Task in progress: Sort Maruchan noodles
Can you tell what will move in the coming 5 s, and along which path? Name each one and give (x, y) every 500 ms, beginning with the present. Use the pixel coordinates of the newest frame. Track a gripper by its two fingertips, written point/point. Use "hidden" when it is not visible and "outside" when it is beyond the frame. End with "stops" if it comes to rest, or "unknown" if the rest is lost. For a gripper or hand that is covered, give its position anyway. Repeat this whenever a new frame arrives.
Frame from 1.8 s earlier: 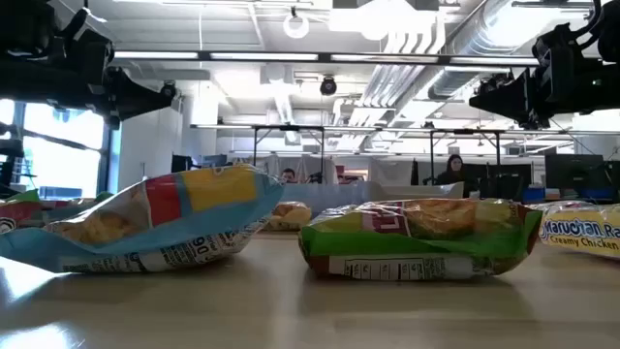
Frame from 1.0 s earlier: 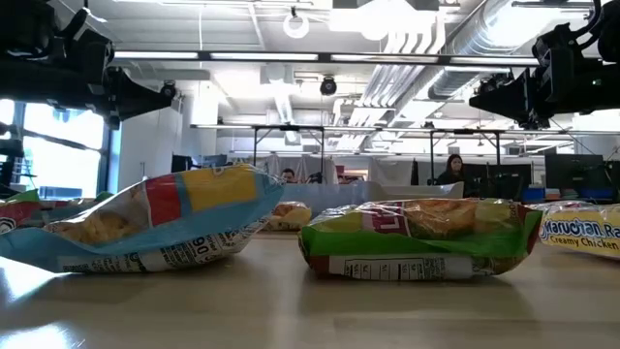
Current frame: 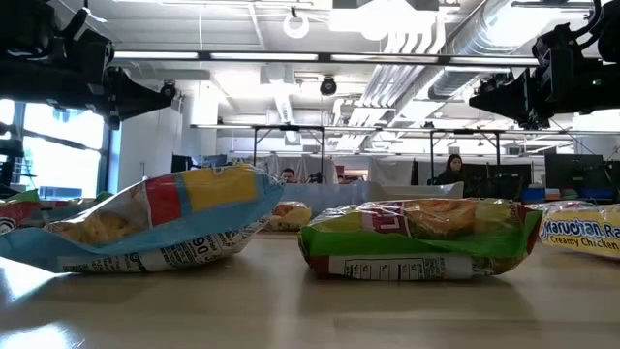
green and red snack bag: (95, 213) (95, 213) (95, 213) (95, 213) (95, 213) (95, 213) (95, 213) (95, 213) (96, 214) (102, 211) (123, 189)
robot's left gripper: (171, 102)/(171, 102) (171, 79)/(171, 79) (171, 39)/(171, 39) (183, 73)/(183, 73) (181, 85)/(181, 85) (184, 91)/(184, 91) (205, 135)/(208, 130) (137, 161)/(146, 154) (112, 192)/(114, 192) (112, 209)/(113, 213) (147, 152)/(147, 152)

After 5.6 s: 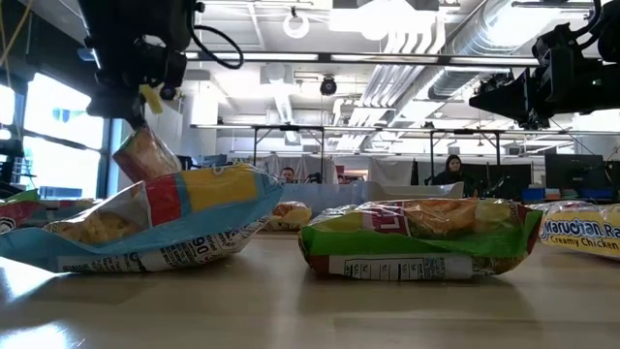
green and red snack bag: (148, 163) (135, 173) (122, 183) (109, 193) (109, 193) (109, 193) (109, 194) (109, 196) (134, 182) (164, 165) (190, 157)
robot's left gripper: (141, 127)/(141, 127) (112, 141)/(112, 141) (85, 162)/(86, 166) (79, 127)/(92, 127) (76, 160)/(106, 150) (81, 172)/(114, 166) (91, 189)/(121, 184) (107, 189)/(125, 184) (135, 169)/(135, 169) (169, 123)/(169, 123) (191, 130)/(191, 130)

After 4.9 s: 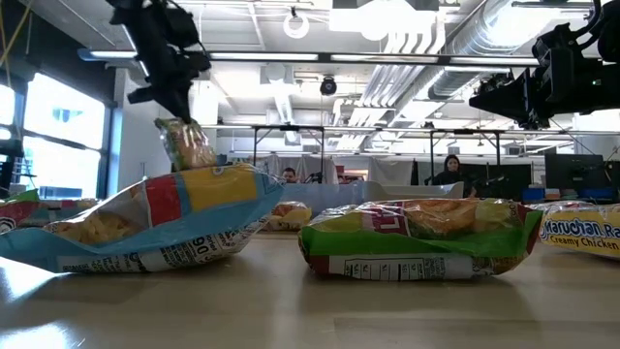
green and red snack bag: (189, 150) (189, 174) (178, 182) (182, 188) stops
robot's left gripper: (188, 124)/(188, 124) (191, 151)/(191, 151) (179, 159)/(179, 159) (183, 159)/(189, 159) (212, 134)/(214, 133) (253, 104)/(253, 104) (245, 84)/(245, 84) (244, 89)/(244, 89) (244, 99)/(244, 99) (241, 101)/(241, 101) (240, 109)/(240, 109)
robot's right gripper: (470, 103)/(470, 103) (470, 103)/(470, 103) (470, 103)/(470, 103) (470, 103)/(470, 103) (470, 103)/(470, 103) (470, 103)/(470, 103) (470, 103)/(470, 103) (470, 99)/(470, 99) (488, 26)/(488, 26) (466, 96)/(466, 97) (465, 171)/(489, 186)

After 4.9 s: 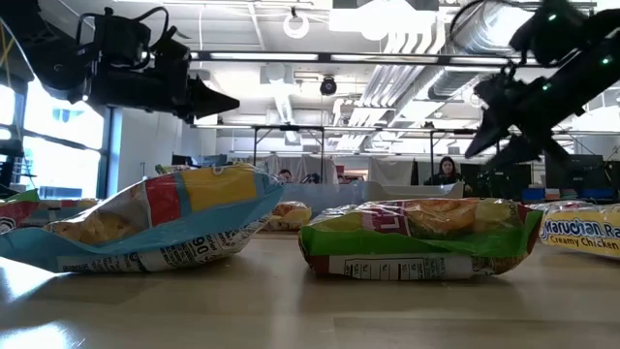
yellow Maruchan noodle packet: hidden hidden hidden hidden (455, 212) (436, 132) (431, 142) (438, 165) (437, 174) (437, 178) (437, 182)
robot's left gripper: (240, 105)/(240, 105) (239, 114)/(239, 114) (239, 116)/(239, 116) stops
robot's right gripper: (465, 160)/(483, 172) (471, 207)/(502, 218) (456, 214)/(482, 226) (451, 215)/(461, 219) (448, 199)/(448, 199) (432, 109)/(432, 109) (426, 137)/(426, 137) (433, 156)/(433, 156) (432, 169)/(432, 169) (432, 176)/(432, 176) (429, 186)/(430, 185)

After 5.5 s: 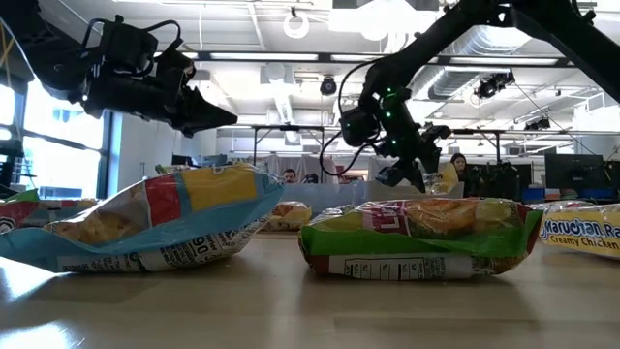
robot's left gripper: (238, 120)/(238, 120) (238, 121)/(238, 121) (237, 125)/(237, 125) (237, 125)/(237, 125) (237, 125)/(237, 125) (234, 134)/(234, 134) stops
robot's right gripper: (426, 189)/(435, 180) (395, 180)/(402, 175) (412, 201)/(412, 201) (409, 201)/(409, 201) (392, 169)/(392, 169) (416, 194)/(416, 194) (447, 190)/(447, 190) (450, 212)/(450, 212) (449, 208)/(449, 208) (446, 196)/(446, 196) (442, 211)/(442, 211)

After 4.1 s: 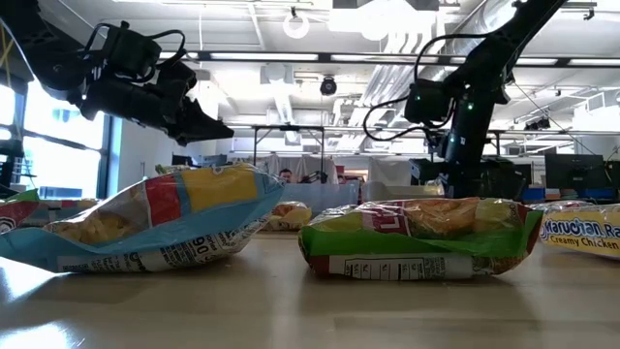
robot's left gripper: (234, 134)/(234, 134) (233, 138)/(233, 138) (234, 138)/(234, 138) (240, 127)/(240, 127) (245, 130)/(245, 127) (86, 154)/(86, 142) outside outside outside outside outside
robot's right gripper: (449, 208)/(449, 208) (443, 186)/(443, 186) (429, 206)/(429, 206) (378, 126)/(378, 126) (375, 131)/(375, 131) (376, 136)/(376, 136) (379, 145)/(379, 145) stops

